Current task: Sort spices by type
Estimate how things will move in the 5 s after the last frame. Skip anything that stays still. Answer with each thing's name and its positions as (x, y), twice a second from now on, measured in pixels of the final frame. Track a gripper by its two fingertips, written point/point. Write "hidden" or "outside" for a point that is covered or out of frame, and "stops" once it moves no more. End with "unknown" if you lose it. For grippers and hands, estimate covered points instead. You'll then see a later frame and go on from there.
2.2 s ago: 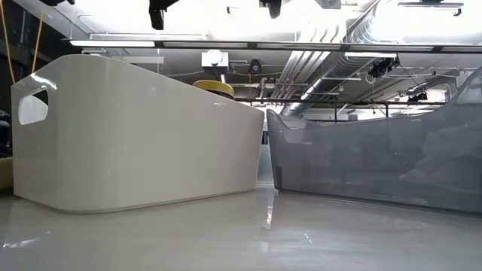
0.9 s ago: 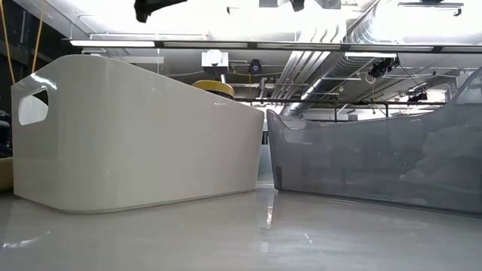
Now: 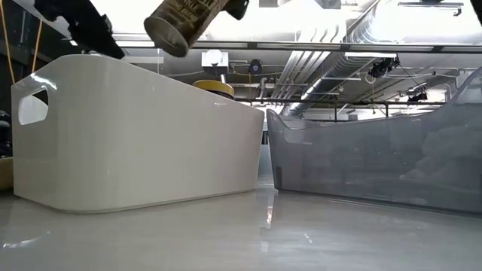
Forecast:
yellow-lidded spice jar: (193, 12) (185, 42) (198, 111) (198, 126) stops
robot's left gripper: (123, 56)/(108, 33) (139, 57)/(127, 48) (139, 59)/(131, 47) (139, 60)/(132, 47) (140, 59)/(134, 48) (141, 59)/(136, 47) (147, 54)/(150, 38) (177, 40)/(181, 23) (184, 46)/(192, 30) stops
robot's right gripper: outside/(199, 11) (173, 28)/(183, 59) (191, 111)/(203, 120) (173, 104)/(184, 113) (163, 95)/(174, 109) (185, 38)/(180, 62) (219, 39)/(219, 57) (280, 57)/(284, 71) (341, 19)/(355, 59) outside outside

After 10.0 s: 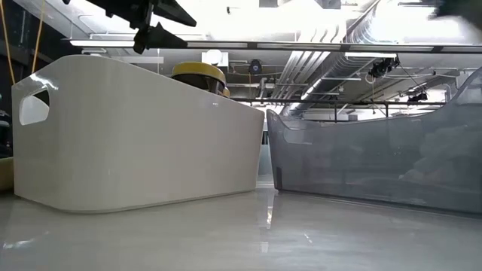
gold-lidded furikake jar: (461, 0) (340, 73) (347, 132) stops
robot's left gripper: (187, 44)/(195, 26) (186, 46)/(194, 28) (186, 46)/(194, 28) (186, 46)/(194, 28) (139, 73)/(155, 68) (107, 110)/(127, 113) (109, 110)/(127, 115) (113, 120)/(114, 120) (111, 127)/(111, 127) (136, 129)/(136, 129) (138, 114)/(138, 114)
robot's right gripper: outside/(459, 28) (302, 50)/(320, 80) (302, 98)/(324, 120) (306, 95)/(321, 117) (308, 38)/(328, 56) (298, 50)/(320, 69) (299, 51)/(320, 70) (300, 53)/(320, 72) stops

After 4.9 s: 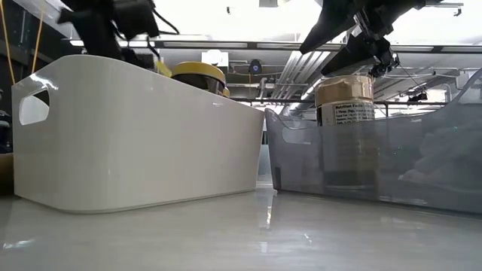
gold-lidded furikake jar: hidden hidden hidden hidden hidden hidden hidden (325, 14) (335, 47) (317, 88) (314, 118)
robot's left gripper: (139, 120)/(139, 120) (144, 71)/(146, 69) (120, 108)/(127, 103) (123, 118)/(130, 116) (123, 132)/(129, 133) (143, 108)/(147, 110) (226, 21)/(228, 4) outside (311, 45)/(309, 32) (301, 57)/(294, 49) (303, 93)/(295, 92)
robot's right gripper: (301, 54)/(321, 74) (301, 54)/(321, 74) (301, 54)/(321, 75) (301, 54)/(321, 75) (301, 54)/(321, 76) (315, 47)/(334, 66) (340, 37)/(357, 59) (370, 56)/(382, 74) (356, 24)/(377, 61) outside/(382, 55) (365, 73)/(367, 76)

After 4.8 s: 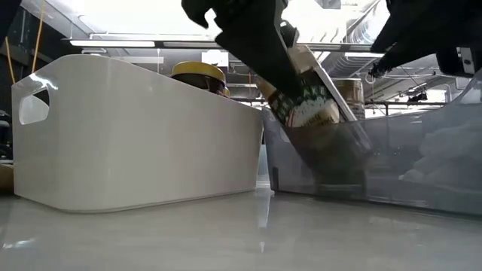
gold-lidded furikake jar: (316, 116) (311, 122) (307, 128) stops
robot's left gripper: (303, 88)/(294, 86) (306, 89)/(297, 88) (307, 84)/(300, 82) (284, 51)/(272, 45) outside outside outside outside outside outside (370, 25)/(381, 11)
robot's right gripper: (370, 51)/(378, 69) (355, 79)/(355, 80) (347, 87)/(347, 87) (357, 70)/(357, 70) (358, 69)/(358, 69) (359, 76)/(359, 76) (360, 78)/(360, 78) (362, 78)/(362, 78) (381, 8)/(381, 8) outside outside

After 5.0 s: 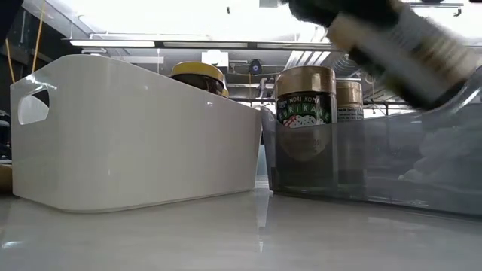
gold-lidded furikake jar: (306, 130) (298, 131) (291, 131) (285, 132) stops
gold-lidded furikake jar: (404, 48) (383, 77) (363, 106) (346, 129) stops
white plastic bin: (134, 137) (129, 138) (123, 138) (119, 139) stops
translucent gray bin: (382, 154) (377, 153) (372, 152) (368, 151) stops
robot's left gripper: (370, 25)/(381, 11) (345, 70)/(351, 64) (344, 73)/(348, 64) (326, 47)/(330, 33) outside (162, 60)/(165, 42) (139, 63)/(139, 62) stops
robot's right gripper: outside (429, 63)/(429, 63) (384, 97)/(384, 97) (397, 93)/(397, 93) (403, 40)/(403, 40) (385, 26)/(385, 26) (378, 31)/(378, 31) (385, 57)/(385, 57) (372, 16)/(372, 16) (379, 42)/(379, 42) (379, 70)/(379, 70)

